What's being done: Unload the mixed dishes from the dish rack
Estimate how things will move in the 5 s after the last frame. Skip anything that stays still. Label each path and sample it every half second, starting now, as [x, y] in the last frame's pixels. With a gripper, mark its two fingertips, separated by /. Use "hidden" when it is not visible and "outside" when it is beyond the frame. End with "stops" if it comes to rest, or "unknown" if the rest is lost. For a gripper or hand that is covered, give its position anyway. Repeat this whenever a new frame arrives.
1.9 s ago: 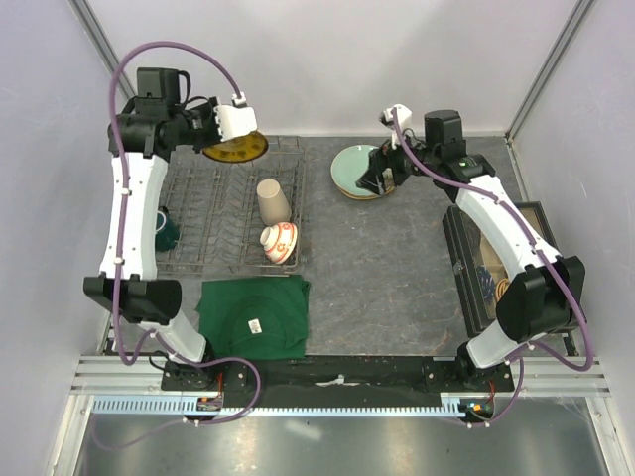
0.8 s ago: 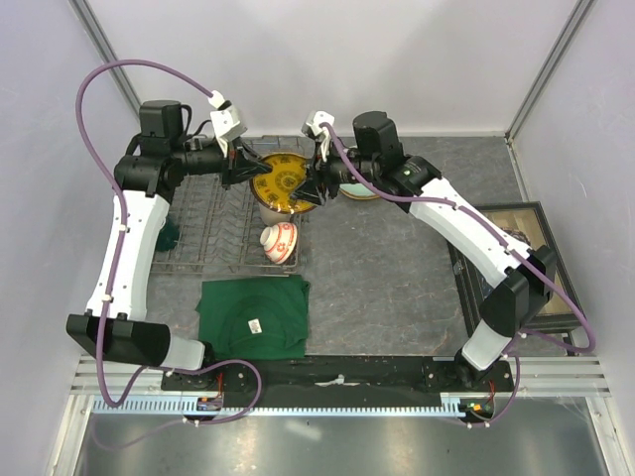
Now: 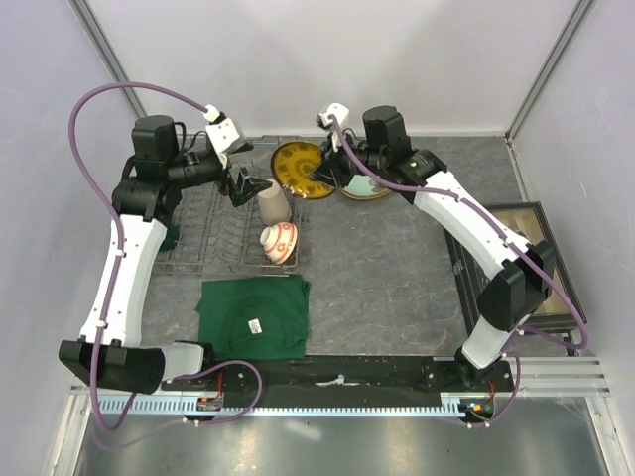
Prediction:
yellow patterned plate: [303, 170] [355, 140] [362, 161] [362, 165] [360, 169] stops
robot's left gripper: [254, 147]/[271, 181] [243, 154]/[266, 183] [244, 162]/[267, 189] [246, 169]/[268, 195] [246, 170]/[268, 197] [243, 168]/[266, 196] [236, 166]/[260, 193] [242, 167]/[266, 190] [258, 173]/[279, 195] [260, 182]/[280, 203] [263, 181]/[280, 199]
robot's right gripper: [312, 175]/[313, 173] [359, 150]/[361, 149] [365, 173]/[366, 173] [361, 174]/[369, 176] [361, 175]/[374, 177] [368, 178]/[384, 179] [373, 179]/[390, 178] [380, 172]/[401, 166] [377, 180]/[400, 169] [379, 184]/[401, 173] [380, 186]/[403, 175]

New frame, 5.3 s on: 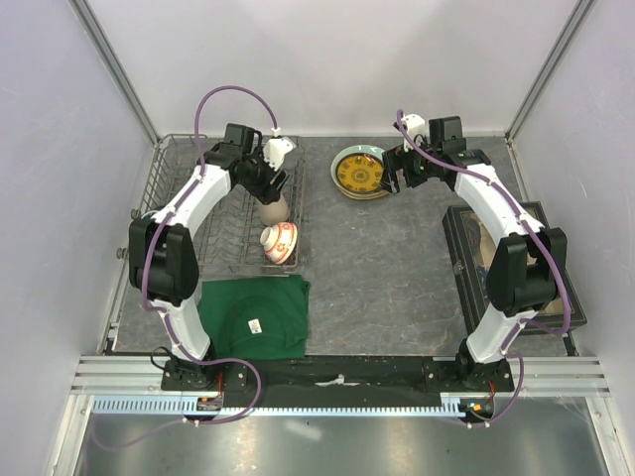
beige cup: [273, 203] [272, 188] [276, 162] [295, 159] [305, 157] [307, 156] [305, 160] [306, 158] [338, 130] [380, 165] [400, 180]
robot's left gripper: [264, 183]/[279, 198] [264, 167]/[279, 183] [251, 132]/[270, 149] [269, 146]/[282, 155] [277, 137]/[286, 145] [281, 142]/[287, 149] [280, 146]/[284, 151] [257, 142]/[263, 147] [240, 145]/[252, 151] [226, 158]/[247, 169] [221, 180]/[243, 193]
robot's right gripper: [380, 186]/[403, 175] [380, 188]/[403, 177] [368, 181]/[387, 171] [349, 156]/[359, 150] [329, 163]/[336, 155] [319, 162]/[322, 156] [318, 162]/[318, 162] [329, 161]/[329, 161] [362, 134]/[362, 134] [403, 167]/[403, 167] [420, 179]/[420, 179]

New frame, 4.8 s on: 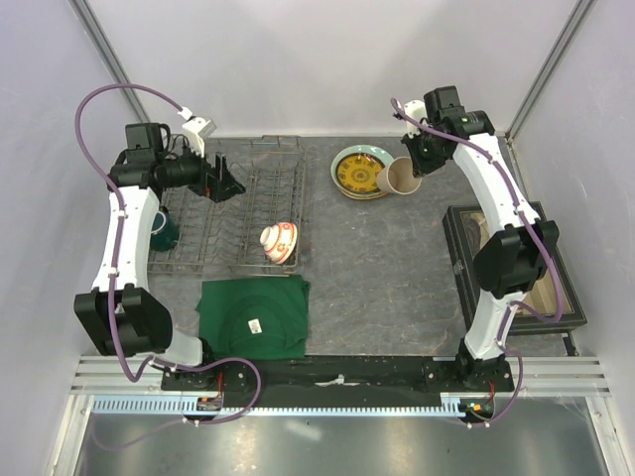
beige cup: [399, 177] [403, 188] [405, 197] [403, 201] [403, 206] [400, 209] stops
robot's left gripper: [223, 176]/[244, 188] [221, 185]/[242, 199] [222, 189]/[242, 203] [223, 188]/[243, 203] [223, 190]/[243, 205] [223, 192]/[243, 207] [223, 193]/[243, 208] [223, 193]/[243, 208] [230, 201]/[249, 217] [241, 216]/[259, 233] [254, 222]/[269, 235]
robot's right gripper: [417, 173]/[417, 173] [420, 191]/[420, 191] [419, 192]/[419, 192] [417, 193]/[417, 193] [416, 200]/[416, 200] [413, 202]/[413, 201] [409, 204]/[413, 200] [405, 205]/[413, 197] [403, 197]/[415, 186] [400, 181]/[415, 167] [386, 194]/[400, 178]

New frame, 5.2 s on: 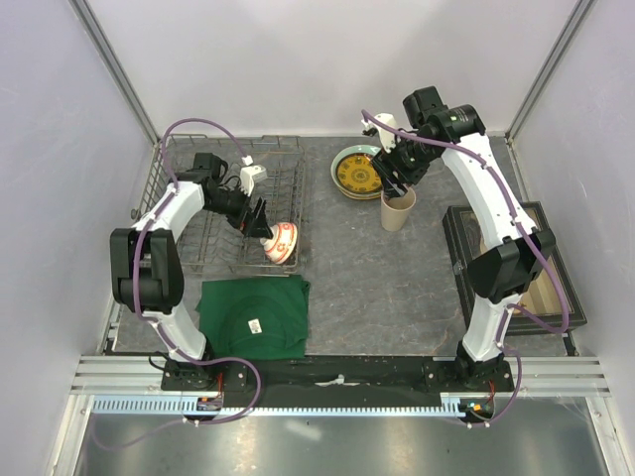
orange and white bowl: [280, 242] [280, 242] [280, 242] [280, 242] [279, 244] [272, 239] [268, 231] stops
robot's left gripper: [258, 223]/[272, 235] [262, 224]/[275, 235] [265, 230]/[276, 239] [266, 233]/[273, 238] [265, 234]/[271, 240] [258, 225]/[264, 230] [255, 216]/[260, 220] [257, 213]/[260, 215] stops
robot's right gripper: [386, 198]/[399, 182] [388, 201]/[401, 186] [388, 205]/[401, 191] [388, 206]/[401, 192] [388, 208]/[401, 193] [382, 208]/[394, 195] [359, 210]/[370, 197] [319, 227]/[329, 207] [293, 233]/[302, 211] [288, 235]/[297, 214] [284, 231]/[294, 210]

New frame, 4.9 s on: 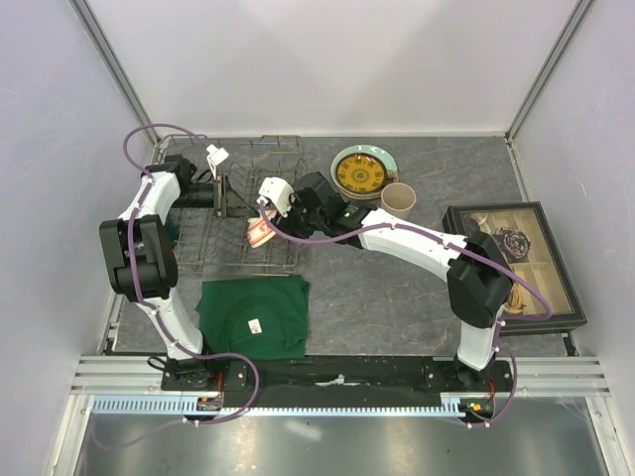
orange and white bowl: [265, 227] [266, 230] [265, 231] [262, 231] [258, 231] [264, 234] [265, 235] [265, 237] [265, 241] [265, 244] [263, 233]
robot's right gripper: [284, 232]/[294, 211] [284, 231]/[293, 211] [281, 230]/[289, 213] [275, 239]/[281, 223] [271, 242]/[276, 226] [269, 241]/[274, 225] [282, 234]/[285, 226] [277, 237]/[280, 231] [277, 236]/[279, 232] [273, 234]/[273, 234] [272, 222]/[272, 222]

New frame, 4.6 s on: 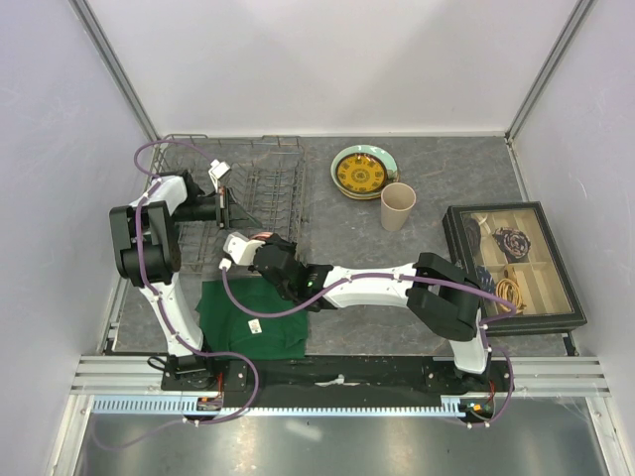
orange and white bowl: [265, 244] [267, 229] [287, 210] [307, 192] [327, 178] [337, 196] [341, 207] [342, 212] stops
robot's left gripper: [262, 224]/[262, 224] [246, 207]/[246, 207] [227, 190]/[227, 190] [226, 194]/[226, 194] [219, 196]/[224, 198] stops
robot's right gripper: [273, 234]/[273, 234] [272, 216]/[272, 216] [272, 186]/[272, 186] [312, 171]/[312, 171] [346, 165]/[346, 165] [362, 182]/[362, 182] [352, 201]/[352, 201] [354, 195]/[354, 195] [353, 203]/[353, 203] [354, 202]/[354, 202] [353, 200]/[357, 196]

